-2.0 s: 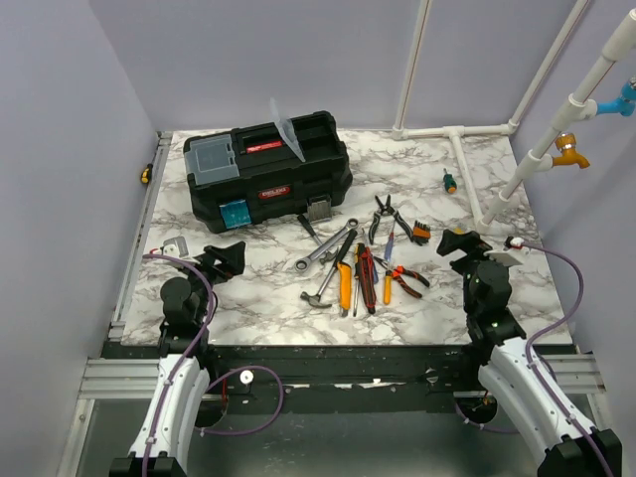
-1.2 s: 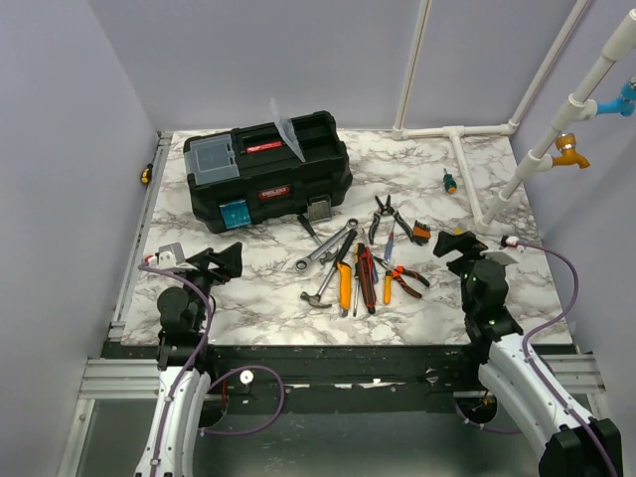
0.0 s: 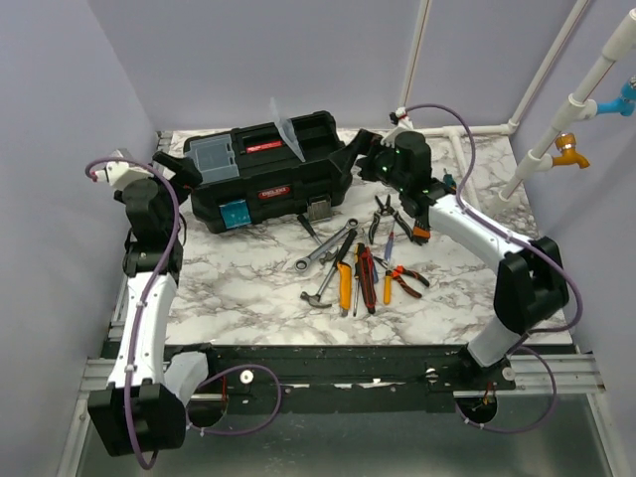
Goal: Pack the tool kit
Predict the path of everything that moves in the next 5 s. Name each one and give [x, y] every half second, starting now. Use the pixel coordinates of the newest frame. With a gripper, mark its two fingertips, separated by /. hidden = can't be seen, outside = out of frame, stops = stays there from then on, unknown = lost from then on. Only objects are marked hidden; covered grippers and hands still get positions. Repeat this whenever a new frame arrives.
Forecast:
black toolbox: [267, 171] [267, 171] [289, 174] [299, 175] [299, 175] [299, 175] [299, 175] [299, 175] [297, 176] [282, 187] [277, 200]
robot's left gripper: [162, 181]/[188, 158] [183, 182]/[206, 162] [217, 192]/[236, 177] [228, 203]/[251, 190] [224, 203]/[248, 191] [220, 204]/[245, 192] [212, 186]/[241, 174] [200, 139]/[226, 127] [234, 152]/[250, 139] [230, 196]/[245, 184] [219, 213]/[242, 200]
robot's right gripper: [333, 155]/[358, 161] [329, 142]/[357, 148] [338, 139]/[363, 143] [352, 128]/[381, 125] [285, 152]/[305, 137] [322, 115]/[353, 116] [343, 129]/[376, 131] [346, 181]/[375, 190] [350, 170]/[373, 179] [328, 159]/[347, 166] [320, 197]/[338, 203]

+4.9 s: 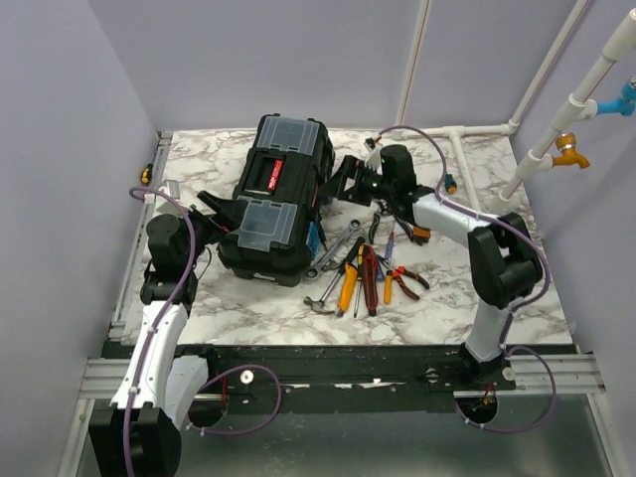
robot's left gripper: [222, 213]/[243, 200] [215, 226]/[240, 211] [217, 215]/[246, 203] [226, 217]/[254, 207] [220, 210]/[248, 200] [224, 213]/[251, 204] [222, 216]/[250, 208] stops
robot's right gripper: [320, 190]/[339, 197] [323, 232]/[332, 243] [319, 234]/[320, 249] [306, 236]/[306, 248] [308, 237]/[308, 239] [309, 234]/[312, 248] [306, 231]/[316, 245] [296, 228]/[309, 241] [295, 226]/[309, 239] [297, 227]/[310, 241] [295, 232]/[305, 246]

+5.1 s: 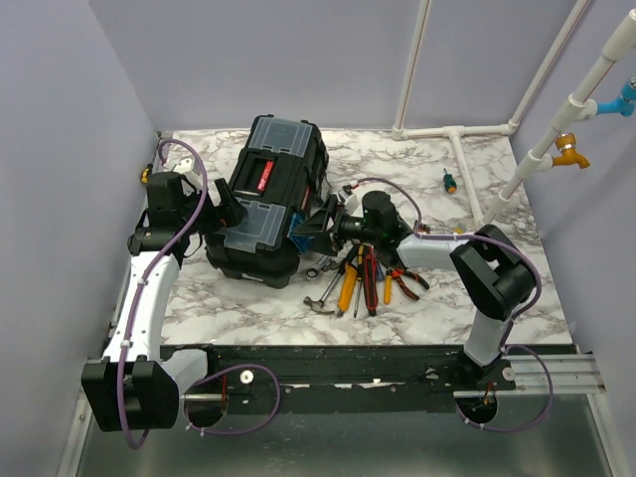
robot's right gripper: [293, 231]/[301, 246] [297, 225]/[308, 241] [315, 236]/[319, 241] [314, 238]/[316, 240] [299, 224]/[310, 240] [300, 225]/[313, 242] [299, 229]/[310, 246] [306, 236]/[307, 237] [297, 238]/[297, 239] [294, 237]/[296, 239] [331, 245]/[335, 252]

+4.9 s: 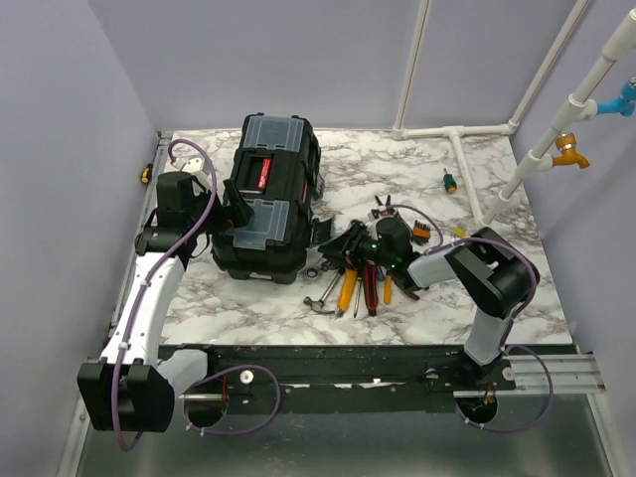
black toolbox: [267, 199] [267, 199] [267, 199] [268, 199] [280, 199] [301, 200] [301, 200] [301, 200] [296, 198] [291, 205] [288, 208]
silver ratchet wrench: [333, 248] [333, 248] [333, 248] [333, 248] [339, 248] [351, 247] stops
small black-handled hammer: [324, 242] [324, 242] [324, 242] [324, 242] [324, 242] hidden hidden hidden [342, 238] stops
robot's left gripper: [222, 216]/[253, 210] [216, 219]/[250, 214] [231, 185]/[265, 185] [204, 171]/[239, 166] [244, 190]/[269, 177] [257, 194]/[280, 181] [229, 206]/[246, 188] [251, 199]/[262, 187] [243, 193]/[257, 180] [238, 174]/[256, 158] [261, 161]/[279, 146]
robot's right gripper: [320, 247]/[324, 253] [341, 211]/[357, 222] [333, 195]/[352, 204] [323, 174]/[345, 183] [323, 167]/[346, 178] [279, 145]/[305, 159] [258, 163]/[287, 177] [252, 164]/[280, 178] [253, 159]/[271, 173] [259, 164]/[268, 179] [256, 167]/[268, 181]

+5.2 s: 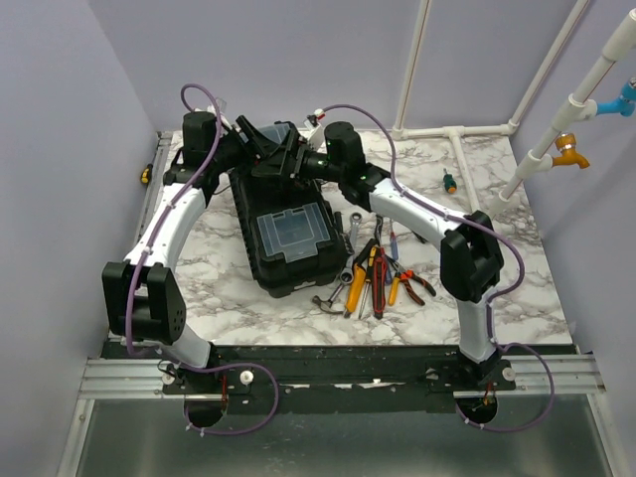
black toolbox: [287, 209] [287, 209] [287, 209] [286, 208] [282, 205] [278, 203] [276, 202] [273, 200] [265, 199] stops
robot's left gripper: [268, 160]/[281, 148] [268, 170]/[286, 156] [266, 180]/[282, 169] [269, 182]/[274, 179] [269, 174]/[273, 171] [261, 170]/[265, 167] [258, 169]/[261, 166] [243, 166]/[246, 162] [202, 171]/[206, 168] [156, 201]/[177, 187] [151, 195]/[178, 173]
robot's right gripper: [255, 170]/[271, 182] [266, 173]/[285, 181] [262, 181]/[275, 187] [275, 176]/[291, 181] [351, 168]/[370, 178] [330, 208]/[349, 213] [319, 211]/[334, 215] [318, 220]/[323, 221] [317, 218]/[324, 219] [319, 214]/[327, 216] [321, 215]/[330, 216]

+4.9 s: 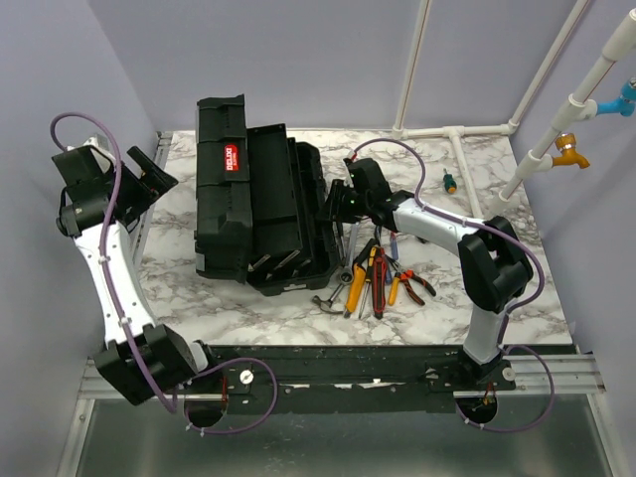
black toolbox: [264, 200] [264, 200] [263, 201] [255, 204] [246, 204] [250, 196] [250, 198] [248, 198] [236, 204] [240, 207] [241, 208]
robot's left gripper: [148, 202]/[174, 179] [193, 152]/[231, 143] [217, 157]/[251, 158] [199, 170]/[199, 170] [174, 183]/[174, 183] [180, 170]/[180, 170] [175, 190]/[175, 190] [140, 214]/[170, 196] [122, 166]/[159, 147] [181, 191]/[216, 179] [229, 216]/[262, 216]
robot's right gripper: [321, 215]/[329, 216] [322, 215]/[330, 216] [323, 215]/[331, 216] [322, 214]/[330, 216] [325, 212]/[333, 214] [331, 212]/[339, 214] [330, 212]/[337, 214] [330, 211]/[338, 214] [315, 217]/[322, 219] [321, 215]/[335, 219] [349, 199]/[371, 204]

